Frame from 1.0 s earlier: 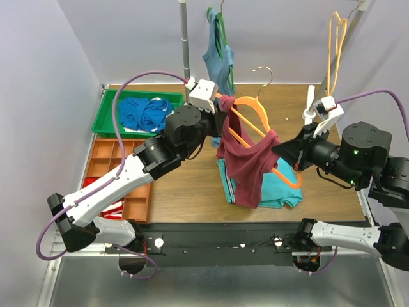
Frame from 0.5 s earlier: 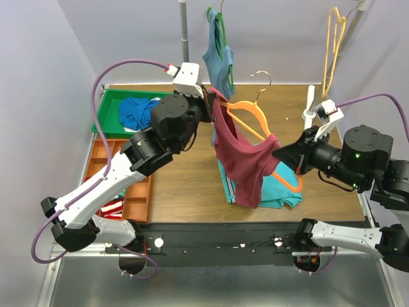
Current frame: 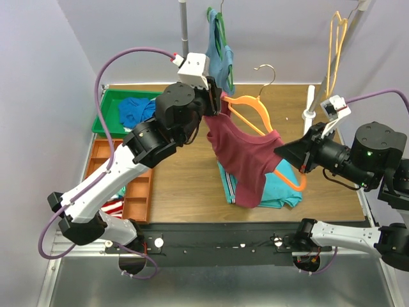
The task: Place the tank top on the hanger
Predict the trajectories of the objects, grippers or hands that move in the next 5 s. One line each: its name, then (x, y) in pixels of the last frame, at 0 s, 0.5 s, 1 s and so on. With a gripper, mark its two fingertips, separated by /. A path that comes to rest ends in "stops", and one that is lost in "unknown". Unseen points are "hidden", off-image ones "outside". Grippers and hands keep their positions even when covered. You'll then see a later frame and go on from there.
maroon tank top: (243, 153) (253, 146) (272, 137) (256, 149) (265, 131) (260, 110) (259, 105) (257, 100) (257, 103) (257, 98) (256, 94)
orange hanger: (265, 131) (277, 121) (297, 109) (262, 116) (286, 78) (277, 57) (276, 48) (269, 49) (271, 59) (268, 55) (268, 47)
robot's left gripper: (210, 86)/(220, 88) (183, 86)/(209, 89) (180, 99)/(203, 101) (184, 108)/(207, 112) (179, 114)/(201, 117) (176, 115)/(199, 119) (173, 114)/(196, 118) (172, 114)/(195, 118) (172, 116)/(195, 121) stops
robot's right gripper: (276, 147)/(276, 147) (290, 134)/(290, 134) (312, 126)/(312, 126) (269, 126)/(269, 126) (286, 82)/(286, 82) (281, 65)/(281, 65) (281, 55)/(281, 55) (272, 55)/(272, 55) (280, 71)/(280, 71) (278, 64)/(278, 64) (276, 53)/(276, 53)

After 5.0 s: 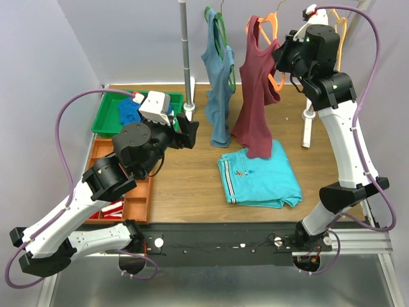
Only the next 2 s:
maroon tank top: (256, 93) (254, 92) (251, 90) (251, 86) (252, 85)
robot's left gripper: (174, 116)/(197, 121) (175, 116)/(198, 121) (175, 116)/(198, 121) (178, 123)/(200, 127) (186, 154)/(207, 156)
robot's right gripper: (276, 53)/(276, 53) (265, 54)/(265, 54) (258, 57)/(267, 58) (267, 74)/(286, 77) (266, 134)/(284, 139)

